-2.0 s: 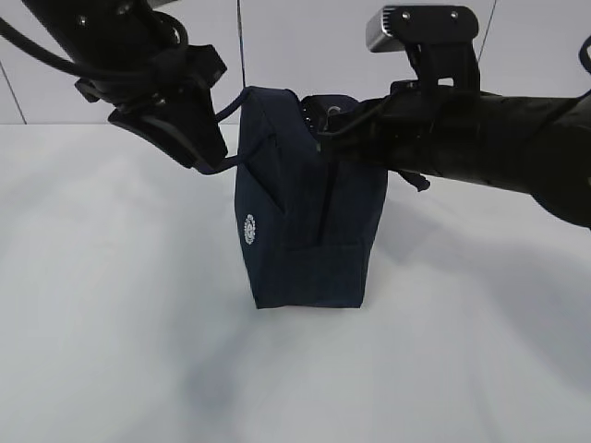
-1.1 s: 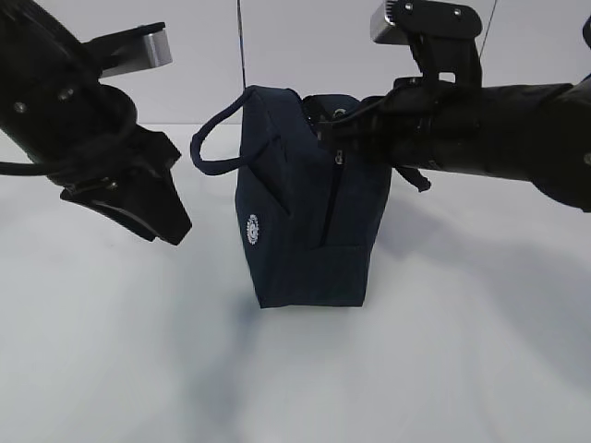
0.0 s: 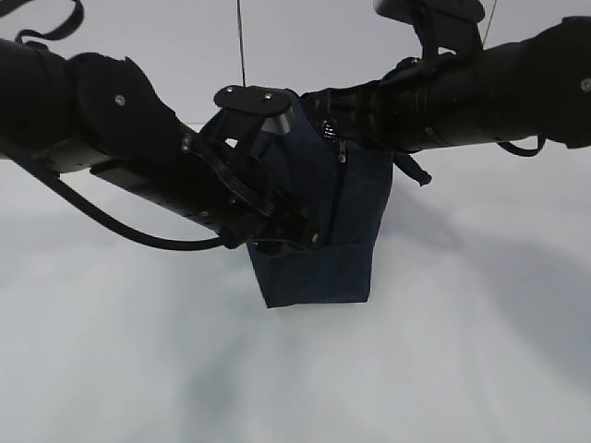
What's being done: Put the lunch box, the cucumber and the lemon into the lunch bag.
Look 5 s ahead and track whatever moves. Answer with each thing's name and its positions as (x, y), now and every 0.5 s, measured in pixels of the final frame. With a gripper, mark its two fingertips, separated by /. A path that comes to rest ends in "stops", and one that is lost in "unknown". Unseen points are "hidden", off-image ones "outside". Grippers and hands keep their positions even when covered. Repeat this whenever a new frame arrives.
dark navy lunch bag: (312, 196) (312, 195) (308, 203) (301, 211) (298, 215) (294, 219) (293, 222) (293, 223) (293, 223) (289, 225) (276, 229)
robot's left gripper: (288, 230)/(314, 241) (303, 232)/(304, 232) (295, 250)/(295, 250) (282, 272)/(282, 272) (264, 282)/(264, 282) (259, 288)/(259, 288) (262, 293)/(263, 293) (237, 265)/(256, 272) (219, 153)/(251, 147) (246, 164)/(276, 158) (235, 174)/(235, 174)
robot's right gripper: (343, 129)/(343, 129) (340, 130)/(340, 130) (333, 110)/(333, 110) (309, 95)/(309, 95) (286, 83)/(286, 83) (295, 83)/(295, 83) (293, 90)/(293, 90) (293, 91)/(293, 91) (293, 91)/(293, 91) (293, 96)/(293, 96) (294, 99)/(294, 99)

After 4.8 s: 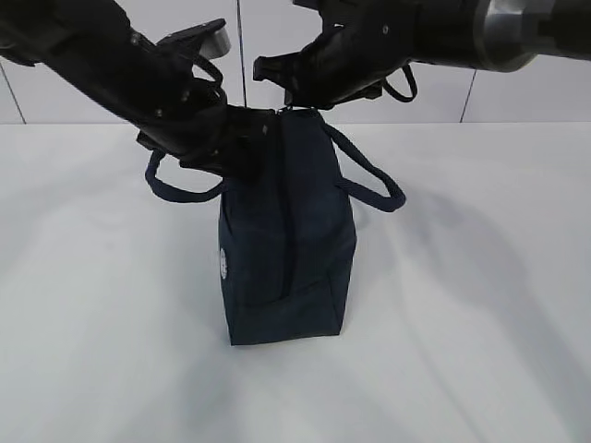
dark navy lunch bag: (285, 227) (266, 231) (247, 240) (241, 249) (239, 253) (238, 251) (237, 249) (235, 247) (229, 245) (221, 243) (219, 244)
robot's left gripper: (247, 176)/(252, 176) (229, 182)/(229, 182) (218, 190)/(218, 190) (215, 197)/(215, 197) (214, 200)/(214, 200) (219, 155)/(230, 162) (236, 156)/(253, 163) (247, 161)/(247, 161) (244, 146)/(244, 146) (242, 148)/(242, 148) (241, 151)/(241, 151)
robot's right gripper: (294, 100)/(294, 100) (294, 99)/(294, 99) (297, 95)/(297, 95) (300, 122)/(300, 122) (299, 135)/(299, 135) (302, 132)/(302, 132) (303, 132)/(303, 132) (305, 132)/(305, 132) (306, 144)/(306, 144) (306, 154)/(306, 154) (312, 154)/(313, 154)

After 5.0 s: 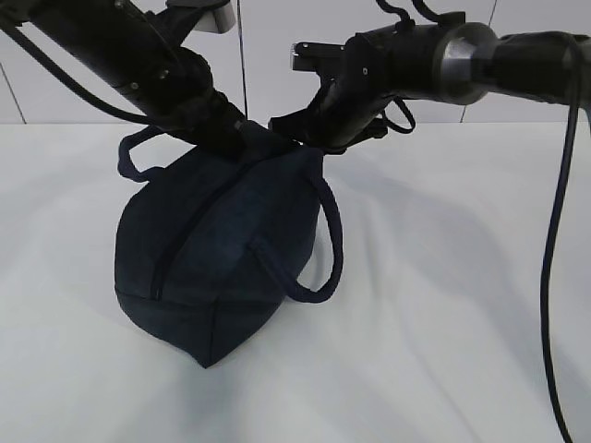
robot's left gripper: (241, 151)/(241, 151) (240, 152)/(240, 152) (205, 144)/(220, 148) (168, 137)/(190, 141) (97, 134)/(124, 139) (9, 63)/(40, 68) outside stops
robot's right gripper: (312, 154)/(313, 154) (314, 128)/(340, 125) (350, 86)/(386, 79) (347, 62)/(386, 57) (410, 73)/(454, 64) (508, 73)/(560, 65) outside outside stops

